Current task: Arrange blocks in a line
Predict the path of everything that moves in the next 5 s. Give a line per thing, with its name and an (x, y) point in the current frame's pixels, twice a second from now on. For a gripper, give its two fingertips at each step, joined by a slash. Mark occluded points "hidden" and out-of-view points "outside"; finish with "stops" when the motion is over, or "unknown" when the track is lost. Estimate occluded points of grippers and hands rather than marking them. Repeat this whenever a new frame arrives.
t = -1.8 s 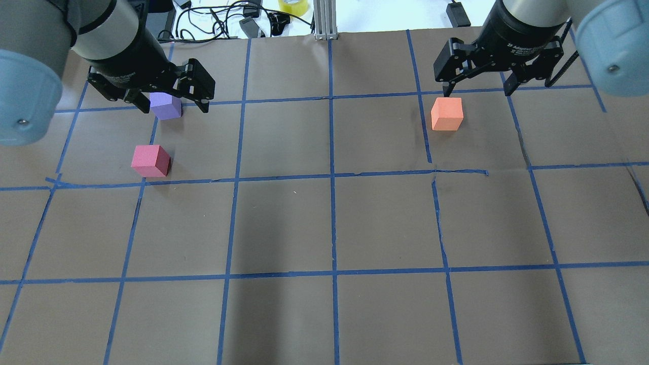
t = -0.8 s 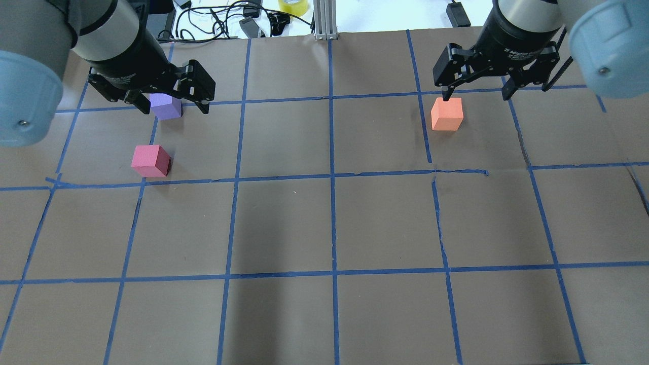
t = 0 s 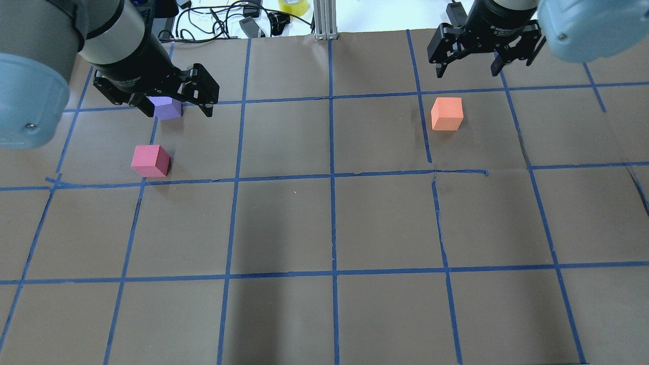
orange block: (447, 114) (447, 114) (447, 114) (448, 114) (448, 115) (412, 110) (371, 105) (329, 112) (318, 122) (318, 127) (318, 128)
robot's left gripper: (156, 113)/(209, 112) (158, 113)/(211, 112) (159, 113)/(212, 112) (162, 114)/(214, 113) (157, 113)/(209, 112) (152, 112)/(205, 110) (147, 112)/(199, 109) (119, 107)/(171, 107) (102, 107)/(154, 107) (101, 107)/(153, 107) (107, 108)/(158, 108)
robot's right gripper: (441, 72)/(491, 71) (436, 81)/(475, 81) (438, 96)/(473, 97) (435, 106)/(467, 108) (436, 117)/(459, 119) (421, 109)/(443, 109) (360, 107)/(381, 104) (315, 115)/(337, 109) (309, 125)/(330, 121) (309, 130)/(331, 127) (309, 131)/(334, 127)

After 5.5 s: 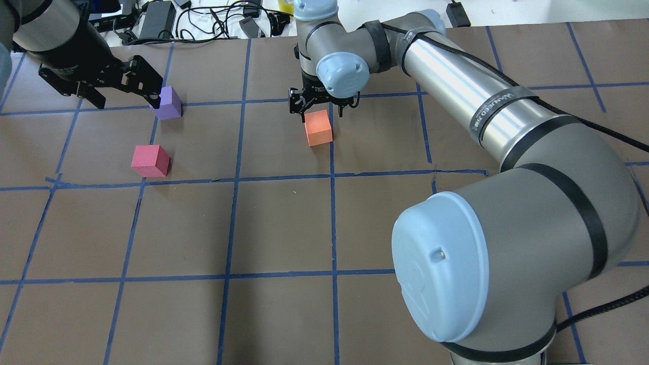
orange block: (318, 128) (318, 128) (318, 128) (318, 128) (318, 128) (318, 128) (318, 128) (318, 128) (296, 124) (255, 120) (208, 116)
robot's left gripper: (107, 106)/(158, 105) (125, 101)/(174, 96) (198, 101)/(241, 93) (263, 111)/(300, 100) (289, 118)/(322, 107) (296, 126)/(328, 114) (300, 128)/(331, 117) (306, 131)/(328, 123) (294, 127)/(313, 121) (239, 116)/(259, 111) (190, 113)/(211, 110)
robot's right gripper: (307, 118)/(341, 114) (344, 81)/(384, 79) (385, 54)/(436, 53) (413, 83)/(465, 82) (426, 79)/(477, 79) stops

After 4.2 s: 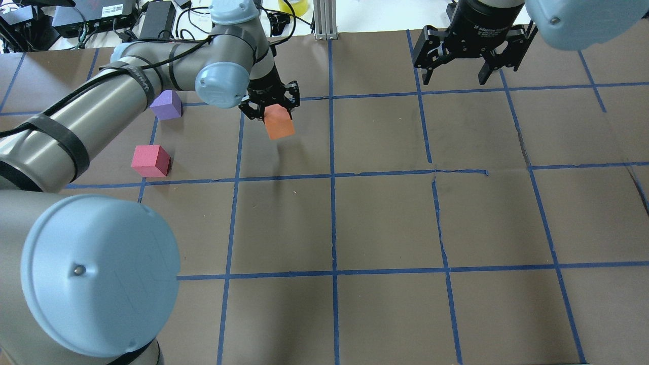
orange block: (278, 122) (231, 118) (185, 113) (149, 114) (152, 121) (155, 127) stops
robot's left gripper: (268, 123)/(288, 117) (212, 113)/(233, 109) (171, 112)/(192, 110) (143, 114)/(164, 114) (145, 121)/(164, 121) (149, 127)/(168, 127) (152, 132)/(170, 132) (151, 131)/(171, 131) (146, 124)/(169, 125) (145, 119)/(171, 119) (147, 103)/(178, 104)

